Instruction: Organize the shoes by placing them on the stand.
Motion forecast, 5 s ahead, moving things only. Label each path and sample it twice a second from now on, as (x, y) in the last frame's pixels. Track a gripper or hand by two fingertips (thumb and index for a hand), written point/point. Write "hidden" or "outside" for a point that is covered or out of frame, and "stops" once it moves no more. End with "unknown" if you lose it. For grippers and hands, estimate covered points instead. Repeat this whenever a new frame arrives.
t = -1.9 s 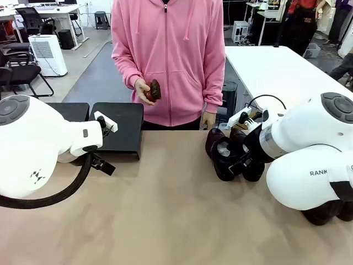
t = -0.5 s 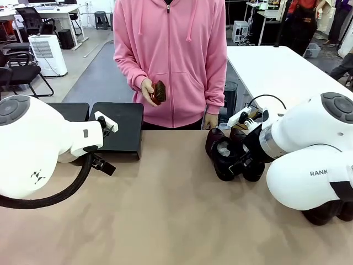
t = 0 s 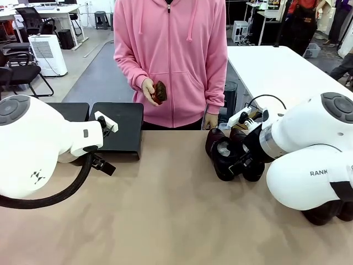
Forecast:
black leather shoe: (305, 189) (305, 189) (305, 189) (305, 189) (305, 189) (305, 189) (305, 189) (305, 189) (304, 189) (304, 189) (298, 162)
hand on the left: (153, 92)/(158, 105) (154, 92)/(158, 105) (154, 93)/(158, 105) (154, 93)/(158, 106) (154, 94)/(158, 106) (154, 94)/(158, 107) (154, 94)/(159, 108) (155, 96)/(160, 109) (152, 97)/(155, 109) (149, 98)/(150, 109) (149, 97)/(151, 109)
hand on the right: (205, 128)/(212, 131) (205, 128)/(212, 131) (204, 128)/(212, 131) (204, 128)/(212, 131) (204, 128)/(211, 131) (204, 128)/(211, 131) (205, 128)/(212, 131) (213, 132)/(222, 135) (244, 152)/(265, 151) (276, 171)/(307, 167) (277, 150)/(312, 147)
robot's left gripper: (111, 172)/(91, 159) (111, 172)/(91, 159) (111, 172)/(91, 159) (111, 172)/(91, 159) (111, 170)/(91, 157) (101, 135)/(77, 124) (70, 131)/(50, 124) (45, 131)/(25, 125) (8, 129)/outside outside outside
robot's right gripper: (251, 155)/(232, 170) (251, 155)/(232, 170) (251, 155)/(232, 170) (251, 155)/(232, 170) (250, 156)/(231, 170) (246, 149)/(230, 158) (278, 135)/(266, 140) (289, 133)/(278, 137) (322, 128)/(313, 124) (331, 131)/(321, 126) (336, 129)/(325, 125)

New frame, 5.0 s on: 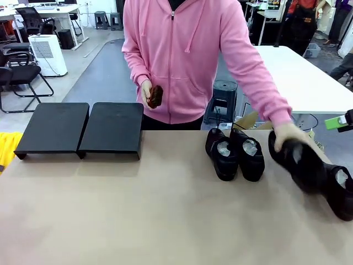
wooden shoe brush: (154, 97) (159, 94) (147, 93) (146, 89) (167, 68) (174, 66) (181, 60) (179, 58) (175, 57) (173, 57) (175, 64)
black leather shoe: (298, 162) (217, 86) (186, 83) (184, 77) (185, 75) (186, 75) (188, 73) (189, 69) (187, 66) (188, 71) (189, 76)
hand on the left: (149, 97)/(151, 109) (155, 94)/(161, 107) (143, 93)/(148, 105) (142, 89)/(147, 102) (168, 59)/(164, 72) (176, 57)/(172, 66) (181, 55)/(190, 50) (176, 54)/(186, 47) (171, 54)/(179, 48) (170, 55)/(179, 52) (172, 60)/(183, 60)
hand on the right: (277, 150)/(312, 147) (204, 82)/(215, 90) (186, 76)/(191, 97) (186, 73)/(185, 92) (191, 70)/(186, 88) (195, 69)/(189, 86) (198, 68)/(190, 85) (198, 68)/(189, 82) (198, 66)/(191, 79) (201, 62)/(198, 75) (198, 67)/(200, 74)
robot's right gripper: (336, 129)/(325, 125) (335, 129)/(325, 125) (335, 130)/(325, 125) (333, 132)/(320, 128) (316, 125)/(295, 124) (284, 128)/(259, 127) (280, 128)/(255, 128) (262, 121)/(238, 123) (254, 127)/(231, 130) (243, 133)/(229, 135) (239, 139)/(236, 139)

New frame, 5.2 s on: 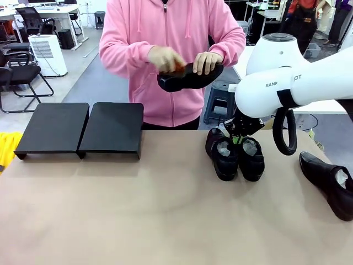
wooden shoe brush: (176, 68) (180, 65) (172, 78) (167, 80) (169, 70) (176, 57) (174, 56) (170, 54) (171, 50) (175, 47) (177, 49)
black leather shoe: (189, 77) (188, 80) (188, 82) (188, 81) (187, 77) (186, 69) (183, 70) (180, 70) (181, 62) (184, 58) (191, 57)
black leather shoe: (222, 154) (222, 154) (222, 154) (222, 154) (222, 154) (222, 154) (218, 154) (212, 153) (202, 163) (200, 167) (186, 174)
hand on the left: (174, 63)/(185, 65) (179, 60)/(190, 60) (169, 71)/(179, 76) (165, 74)/(175, 80) (166, 67)/(174, 65) (173, 56)/(181, 45) (172, 53)/(182, 44) (167, 51)/(178, 42) (168, 46)/(179, 36) (171, 45)/(181, 35) (172, 46)/(181, 36)
hand on the right: (195, 71)/(200, 74) (197, 65)/(198, 76) (197, 65)/(198, 78) (199, 65)/(198, 78) (199, 65)/(196, 79) (198, 63)/(191, 79) (196, 61)/(190, 79) (193, 57)/(189, 78) (194, 57)/(184, 73) (197, 58)/(185, 70) (195, 61)/(189, 71)
robot's right gripper: (239, 142)/(236, 142) (238, 144)/(235, 144) (239, 143)/(232, 143) (240, 145)/(230, 145) (238, 149)/(228, 149) (236, 153)/(227, 152) (234, 155)/(233, 155) (224, 153)/(223, 153) (213, 167)/(212, 167) (216, 168)/(215, 168) (199, 170)/(198, 170)

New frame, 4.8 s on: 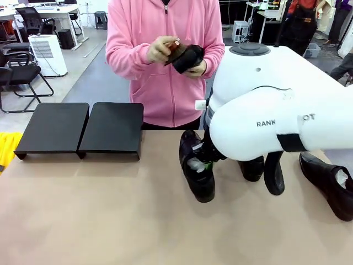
wooden shoe brush: (174, 51) (182, 46) (182, 54) (185, 60) (189, 64) (188, 65) (191, 65) (193, 60) (193, 62) (190, 60) (188, 60)
black leather shoe: (188, 59) (197, 54) (202, 63) (202, 72) (199, 78) (199, 80) (195, 81) (197, 79) (201, 61) (208, 64) (208, 75)
black leather shoe: (197, 166) (169, 187) (155, 197) (151, 200) stops
hand on the left: (169, 48)/(178, 39) (176, 43)/(185, 32) (179, 52)/(189, 43) (183, 56)/(195, 49) (188, 59)/(201, 55) (186, 61)/(198, 56) (189, 60)/(203, 56) (193, 55)/(207, 51) (192, 54)/(201, 66) (193, 52)/(189, 66) (189, 56)/(200, 51)
hand on the right: (200, 59)/(188, 70) (188, 64)/(191, 71) (190, 77)/(195, 81) (197, 82)/(200, 87) (202, 66)/(196, 90) (201, 66)/(196, 91) (201, 68)/(195, 91) (204, 68)/(196, 91) (208, 66)/(187, 80) (204, 63)/(190, 75) (207, 61)/(198, 90)
robot's left gripper: outside outside outside outside outside outside outside outside (40, 183)/(5, 182) (44, 182)/(8, 180) (120, 181)/(85, 180)
robot's right gripper: (210, 167)/(208, 167) (183, 187)/(182, 187) (164, 205)/(163, 205) (164, 203)/(158, 202) (171, 201)/(150, 196) (178, 201)/(147, 194) (178, 202)/(147, 195) (187, 204)/(155, 196) (249, 205)/(214, 191) (259, 198)/(224, 181) (292, 186)/(258, 164)

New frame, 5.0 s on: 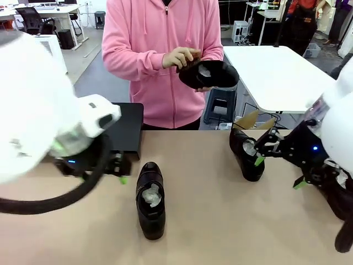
wooden shoe brush: (188, 60) (193, 57) (161, 59) (155, 72) (155, 75) (166, 81) (174, 85) (174, 87) (170, 86) (167, 85) (166, 84)
black leather shoe: (208, 75) (204, 75) (218, 71) (211, 75) (222, 79) (270, 135) (299, 181) (301, 187) stops
black leather shoe: (151, 200) (151, 200) (151, 200) (151, 200) (151, 200) (151, 200) (151, 200) (149, 199) (139, 191) (129, 184) (100, 164)
hand on the left: (189, 56)/(200, 51) (194, 52)/(206, 46) (167, 56)/(163, 67) (157, 67)/(158, 76) (156, 68)/(160, 77) (168, 73)/(169, 84) (176, 78)/(175, 90) (177, 79)/(176, 92) (172, 79)/(172, 91) (167, 79)/(169, 91) (166, 78)/(168, 91)
hand on the right: (207, 61)/(198, 90) (207, 62)/(195, 89) (214, 51)/(199, 81) (201, 63)/(207, 80) (210, 69)/(223, 76) (259, 118)/(277, 118) (284, 155)/(307, 156) (279, 160)/(303, 161) (248, 147)/(265, 149) (218, 134)/(228, 136) (214, 126)/(221, 127)
robot's left gripper: (120, 181)/(85, 180) (155, 180)/(124, 181) (171, 186)/(140, 188) (181, 192)/(151, 194) (180, 194)/(150, 196) (183, 198)/(154, 199) (177, 198)/(154, 199) (170, 200)/(161, 200) (165, 201)/(164, 201) (170, 191)/(168, 191) (101, 165)/(99, 164)
robot's right gripper: (292, 186)/(258, 164) (293, 187)/(259, 165) (293, 188)/(259, 165) (293, 188)/(258, 165) (293, 188)/(259, 165) (297, 200)/(260, 179) stops

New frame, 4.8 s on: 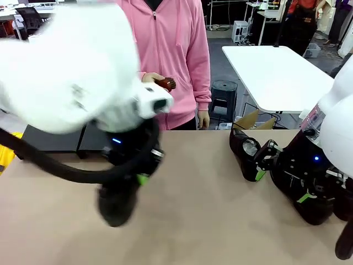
wooden shoe brush: (164, 84) (169, 84) (172, 85) (171, 89) (171, 89) (169, 86) (157, 77) (144, 76) (157, 64) (168, 59) (173, 62)
black leather shoe: (123, 179) (64, 140) (18, 109) (20, 104) (28, 101) (32, 108) (35, 113) stops
black leather shoe: (332, 185) (332, 185) (332, 185) (332, 185) (321, 168) (282, 126) (195, 78) (183, 75) (177, 72) (177, 72) (184, 74)
hand on the left: (164, 78)/(167, 91) (169, 78)/(170, 91) (172, 78)/(172, 93) (172, 83)/(169, 97) (171, 82)/(169, 96) (169, 79)/(169, 93) (158, 71)/(158, 84) (144, 70)/(145, 82) (158, 54)/(155, 67) (172, 46)/(166, 59) (178, 50)/(173, 62)
hand on the right: (200, 126)/(206, 129) (235, 124)/(243, 125) (270, 130)/(283, 128) (304, 160)/(327, 158) (297, 148)/(320, 148) (264, 107)/(279, 115) (185, 69)/(188, 93) (174, 66)/(176, 90) (179, 63)/(175, 88) (188, 63)/(179, 87) (194, 64)/(185, 88)
robot's left gripper: (151, 183)/(149, 182) (27, 117)/(25, 117) (18, 111)/(16, 110) (19, 103)/(17, 103) (35, 103)/(33, 103) (38, 111)/(36, 111) (40, 116)/(39, 116) (42, 118)/(41, 118) (46, 118)/(44, 117) (40, 113)/(39, 113) (41, 117)/(40, 116)

